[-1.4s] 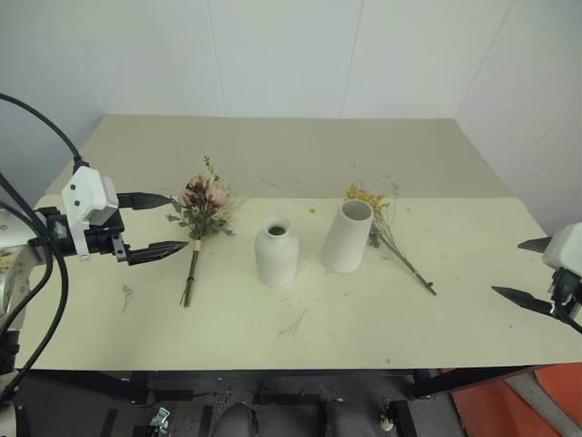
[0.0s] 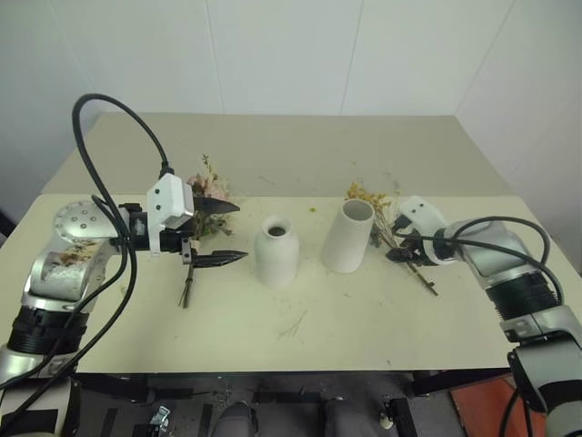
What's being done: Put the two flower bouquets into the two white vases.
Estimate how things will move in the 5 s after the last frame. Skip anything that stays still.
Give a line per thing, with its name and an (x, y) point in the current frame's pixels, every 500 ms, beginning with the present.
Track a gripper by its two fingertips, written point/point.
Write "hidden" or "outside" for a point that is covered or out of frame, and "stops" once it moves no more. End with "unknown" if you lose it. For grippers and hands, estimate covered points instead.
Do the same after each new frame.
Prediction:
yellow flower bouquet: (384, 229) (439, 133) (470, 53) (411, 89) (393, 129) (380, 157) (373, 168) stops
pink rose bouquet: (202, 221) (202, 221) (202, 221) (202, 221) (202, 221) (202, 221) (202, 221) (203, 221) (201, 142) (213, 81) (256, 83)
left gripper: (240, 209)/(248, 254) (236, 211)/(245, 255) (233, 211)/(242, 254) (228, 212)/(239, 255) (228, 207)/(239, 250) (191, 192)/(217, 226) (179, 230)/(209, 240) (190, 242)/(205, 243) (198, 182)/(207, 183) (216, 137)/(223, 140) (252, 148)/(258, 153)
right gripper: (401, 243)/(386, 256) (423, 165)/(417, 169) (434, 86)/(428, 89) (376, 137)/(369, 140) (366, 168)/(353, 173) (393, 208)/(370, 233) (394, 236)/(378, 280) (390, 241)/(374, 288) (391, 241)/(374, 286) (396, 242)/(377, 286) (400, 243)/(379, 285)

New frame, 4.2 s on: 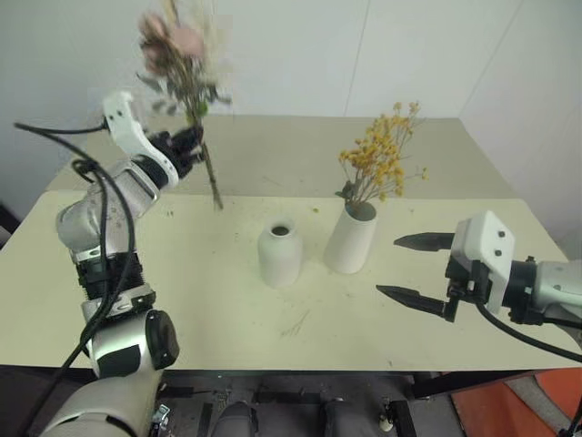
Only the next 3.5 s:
pink rose bouquet: (186, 80) (230, 82) (274, 83) (286, 101) (273, 130) (260, 159) (254, 171) (251, 171)
left gripper: (195, 130)/(203, 132) (231, 141)/(237, 145) (267, 152)/(272, 158) (267, 168)/(273, 178) (226, 186)/(234, 207) (185, 205)/(196, 237) (155, 201)/(168, 242) (155, 198)/(170, 239)
right gripper: (393, 242)/(376, 287) (397, 243)/(377, 286) (402, 243)/(379, 285) (415, 241)/(390, 282) (439, 239)/(413, 280) (464, 237)/(436, 278) (496, 237)/(468, 279) (507, 242)/(480, 283)

